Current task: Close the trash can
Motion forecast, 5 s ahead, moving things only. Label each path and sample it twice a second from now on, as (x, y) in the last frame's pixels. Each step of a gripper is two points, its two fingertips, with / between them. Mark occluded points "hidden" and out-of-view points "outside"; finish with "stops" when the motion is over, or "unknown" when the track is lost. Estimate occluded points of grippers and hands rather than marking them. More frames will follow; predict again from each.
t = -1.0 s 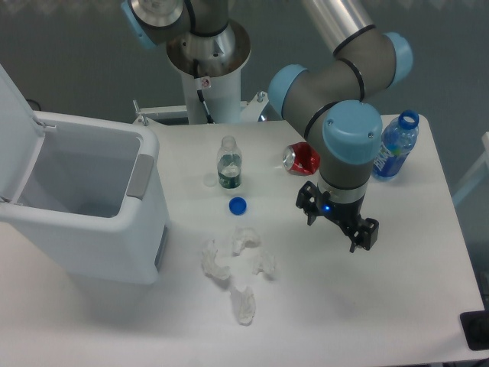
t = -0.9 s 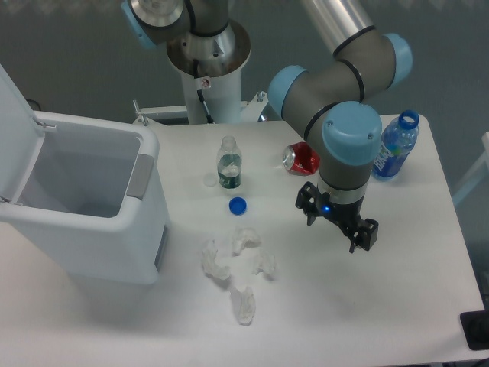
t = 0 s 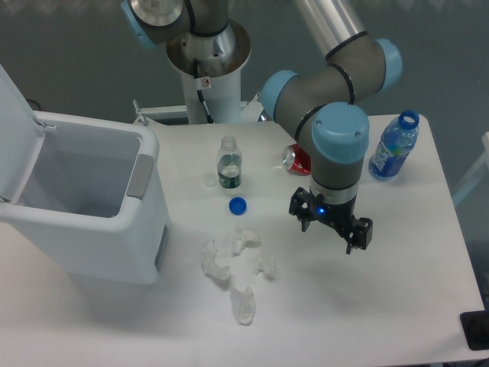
gripper: (347, 249)/(306, 228) (338, 236)/(292, 222) (265, 213)/(256, 211) (174, 148)/(173, 148) (55, 80)/(53, 80) outside outside outside outside outside outside

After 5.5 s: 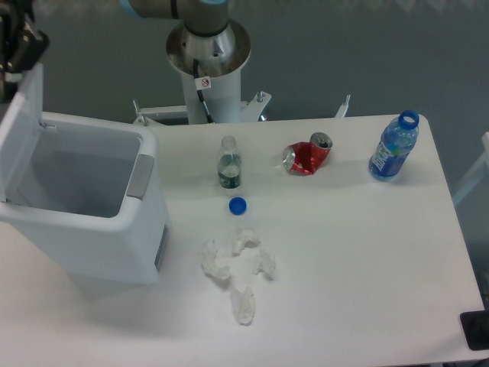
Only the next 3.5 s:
white trash can lid: (19, 135) (45, 150) (62, 161) (69, 167) stops
gripper: (2, 95)/(1, 95) (64, 128)/(63, 128) (112, 150)/(111, 150) (120, 172)/(119, 171) (121, 174)/(120, 173) (164, 160)/(113, 145) (288, 171)/(234, 166) (337, 216)/(292, 198)

